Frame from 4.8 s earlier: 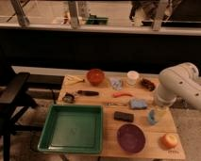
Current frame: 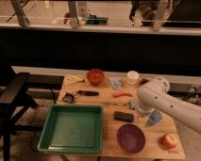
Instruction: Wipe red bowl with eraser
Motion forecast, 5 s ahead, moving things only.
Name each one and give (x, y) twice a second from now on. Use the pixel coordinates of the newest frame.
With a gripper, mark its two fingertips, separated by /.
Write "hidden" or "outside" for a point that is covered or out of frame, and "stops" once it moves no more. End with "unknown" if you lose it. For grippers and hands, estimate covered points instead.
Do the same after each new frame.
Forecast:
robot's right gripper: (140, 125)/(133, 103) (137, 121)/(130, 99) (131, 118)/(123, 97) (127, 116)/(119, 96) (125, 116)/(117, 97) (125, 117)/(117, 98) (126, 118)/(119, 100) (127, 120)/(120, 102) (128, 121)/(121, 103) (130, 122)/(124, 104) (129, 119)/(125, 108)

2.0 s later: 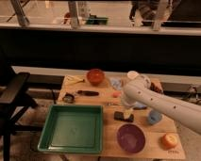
black rectangular eraser: (124, 117) (124, 117) (124, 117) (124, 117) (124, 117) (124, 117) (123, 116) (122, 115) (124, 111) (127, 108) (127, 110)
robot's right gripper: (125, 116)/(117, 97) (125, 117)/(117, 98) (126, 118)/(119, 100) (127, 120)/(120, 102) (128, 121)/(121, 103) (130, 122)/(124, 104) (129, 119)/(125, 108) (128, 118)/(125, 109) (128, 111)/(127, 108) (134, 107)/(133, 103) (131, 105)/(130, 101)

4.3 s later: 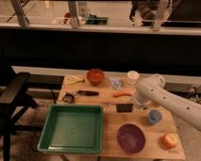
black rectangular eraser: (126, 108) (127, 110) (128, 111) (129, 113) (129, 115) (130, 117) (131, 118) (132, 120) (126, 115) (117, 107) (115, 104)
robot's right gripper: (132, 109)/(130, 105) (133, 105)/(132, 101) (129, 106)/(128, 101) (132, 105)/(132, 104) (134, 107)/(133, 106) (136, 110)/(135, 108) (137, 114)/(136, 112) (139, 119)/(139, 118) (134, 114)/(134, 112) (122, 104)/(121, 102) (114, 92)/(114, 91)

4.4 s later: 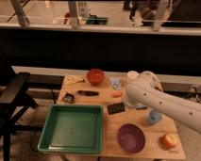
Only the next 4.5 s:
black rectangular eraser: (117, 108) (115, 104) (113, 101) (110, 98) (108, 94) (106, 91) (103, 87) (101, 84) (99, 81) (97, 78)
robot's right gripper: (124, 106)/(124, 105) (116, 95)/(115, 94) (109, 83)/(109, 82) (107, 78)/(107, 77) (106, 77)/(106, 76) (106, 77)/(105, 76) (104, 77)/(104, 76) (103, 77)/(102, 76) (101, 77)/(100, 76) (102, 77)/(100, 73)

